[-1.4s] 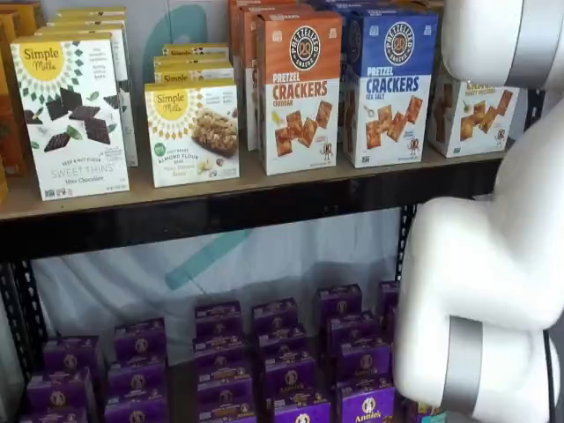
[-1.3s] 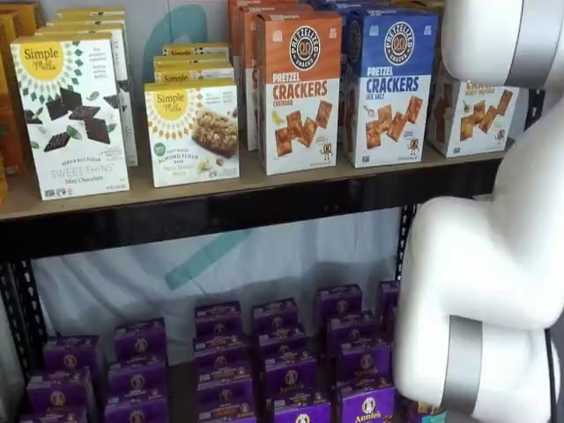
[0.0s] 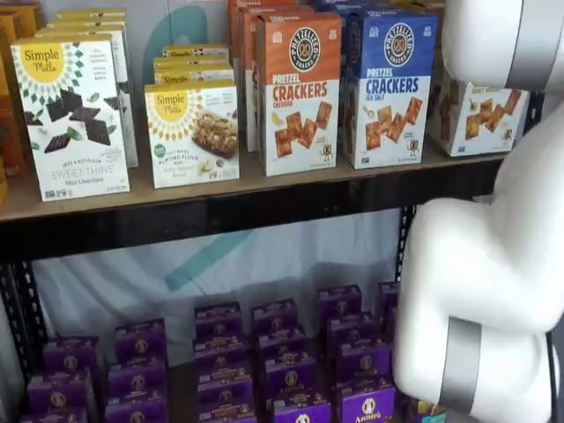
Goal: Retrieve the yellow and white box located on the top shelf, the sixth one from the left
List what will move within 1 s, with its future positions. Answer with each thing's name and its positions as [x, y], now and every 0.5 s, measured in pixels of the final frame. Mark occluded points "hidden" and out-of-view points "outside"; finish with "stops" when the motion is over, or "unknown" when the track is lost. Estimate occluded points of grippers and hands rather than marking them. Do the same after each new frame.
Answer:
yellow and white pretzel crackers box: [486, 82] [500, 88] [501, 104]

